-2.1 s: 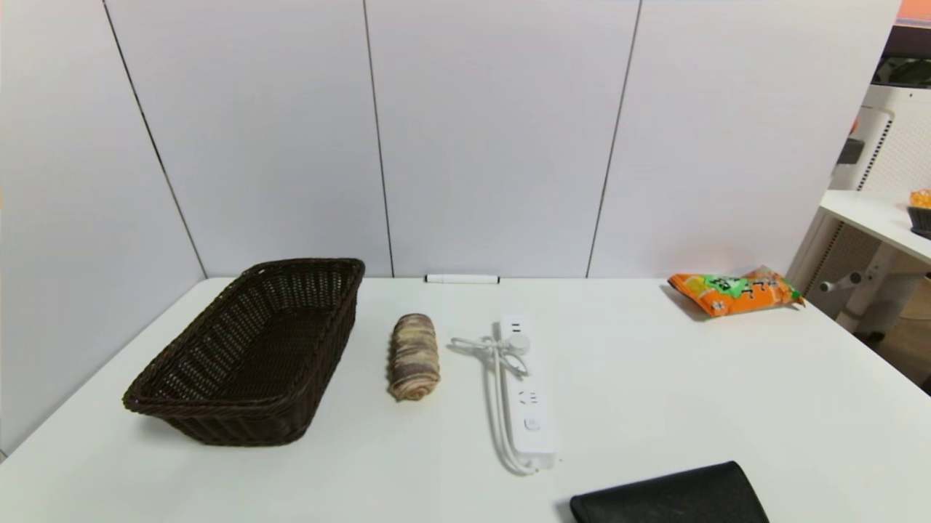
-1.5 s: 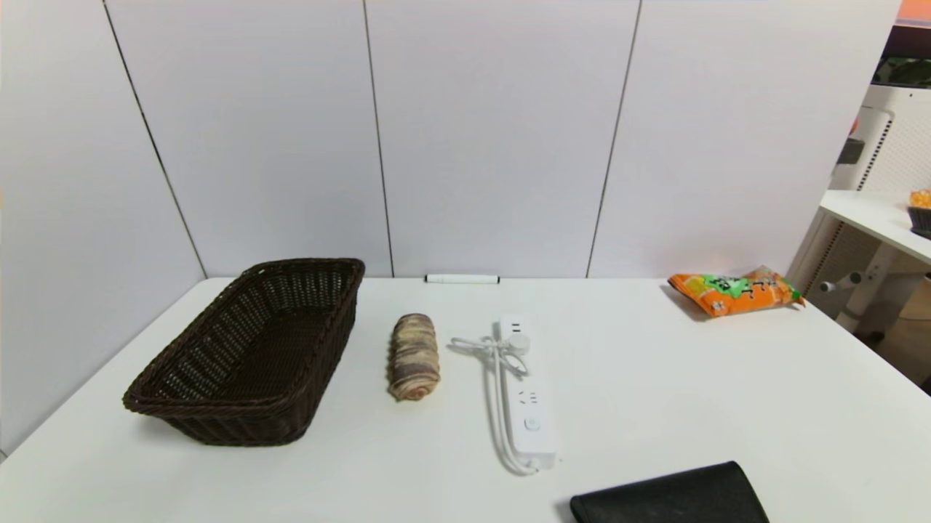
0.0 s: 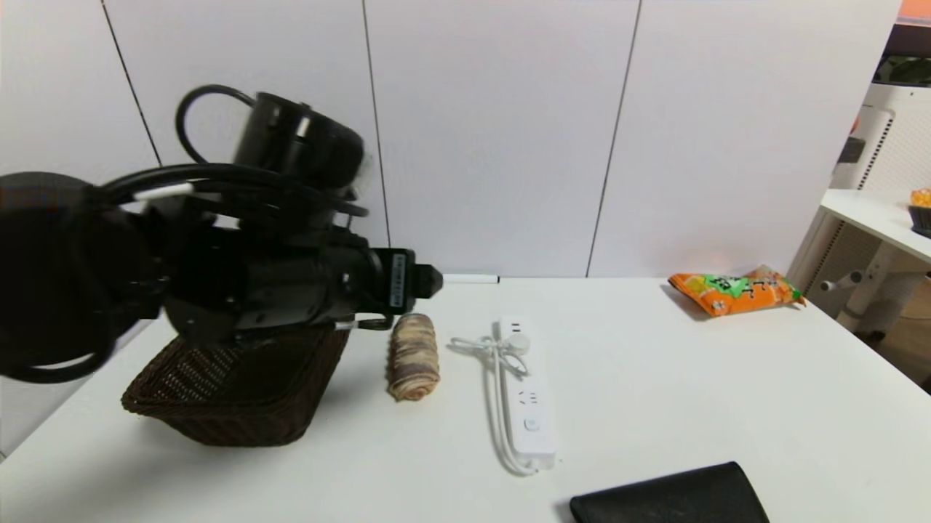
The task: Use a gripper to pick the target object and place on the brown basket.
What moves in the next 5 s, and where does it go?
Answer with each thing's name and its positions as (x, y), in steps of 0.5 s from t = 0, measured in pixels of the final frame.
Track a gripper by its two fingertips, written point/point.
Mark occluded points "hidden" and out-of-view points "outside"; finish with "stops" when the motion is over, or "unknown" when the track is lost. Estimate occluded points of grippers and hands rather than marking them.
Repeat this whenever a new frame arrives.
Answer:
white power strip: (521, 392) (521, 392) (521, 392) (521, 392) (521, 392) (510, 394) (498, 379) (486, 339) (351, 242) (260, 265) (248, 313)
black robot gripper: (314, 282)/(433, 282) (409, 316)/(492, 327) (462, 335)/(540, 348) (480, 358)/(553, 367) (484, 381)/(553, 386) (484, 387)/(536, 393) (479, 374)/(521, 380) (467, 332)/(509, 339) (331, 234)/(374, 241) (240, 252)/(284, 257) (230, 295)/(276, 301)

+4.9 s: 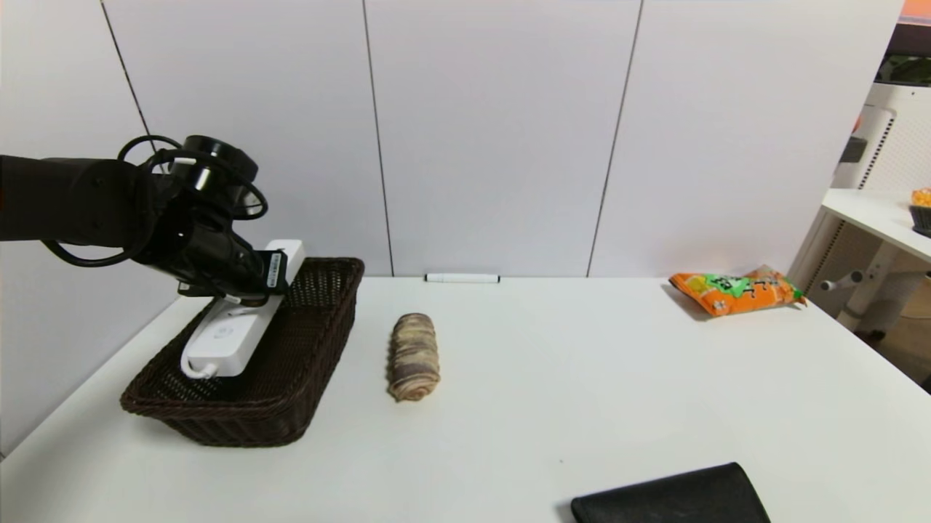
white power strip: (244, 309) (269, 338) stops
black robot gripper: (228, 295)/(272, 301) (239, 298)/(299, 302) (169, 341)/(246, 357) (97, 384)/(191, 413) outside outside outside outside outside outside outside

